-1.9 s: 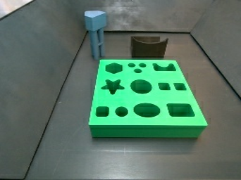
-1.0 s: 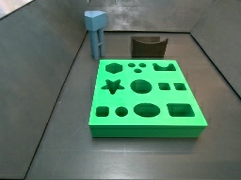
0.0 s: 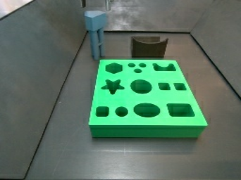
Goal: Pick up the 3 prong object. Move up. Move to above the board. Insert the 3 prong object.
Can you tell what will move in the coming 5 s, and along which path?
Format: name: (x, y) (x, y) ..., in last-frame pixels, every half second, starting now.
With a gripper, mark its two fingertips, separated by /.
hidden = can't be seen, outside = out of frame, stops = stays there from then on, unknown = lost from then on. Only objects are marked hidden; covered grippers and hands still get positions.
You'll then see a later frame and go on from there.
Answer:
blue three-prong object: (96, 33) (96, 33) (96, 33) (96, 33) (97, 34) (95, 34) (94, 35) (93, 23) (84, 13) (70, 0) (79, 0)
gripper: (108, 10)/(86, 8) (109, 13)/(87, 10) (108, 17)/(87, 14) (108, 20)/(87, 16) (103, 26)/(92, 24) (100, 26)/(92, 24) (99, 26)/(90, 24) (98, 16)/(89, 14) (88, 1)/outside outside outside

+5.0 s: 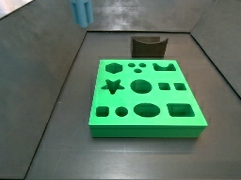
blue three-prong object: (79, 0) (96, 0) (112, 0) (124, 4) (135, 9) (143, 14) (141, 20) (140, 29) (142, 33) (142, 34) (142, 36)
gripper: outside outside outside outside outside outside (152, 4)/(136, 2) (150, 17)/(135, 14) (154, 22)/(139, 19) (153, 24)/(138, 22) (152, 26)/(138, 23)

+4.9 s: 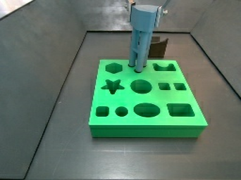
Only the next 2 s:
blue three-prong object: (142, 36) (142, 36) (141, 36) (141, 39) (140, 41)
gripper: (152, 26)/(138, 23) (152, 26)/(138, 23) (151, 26)/(137, 23) (151, 27)/(137, 24) (149, 37)/(135, 33)

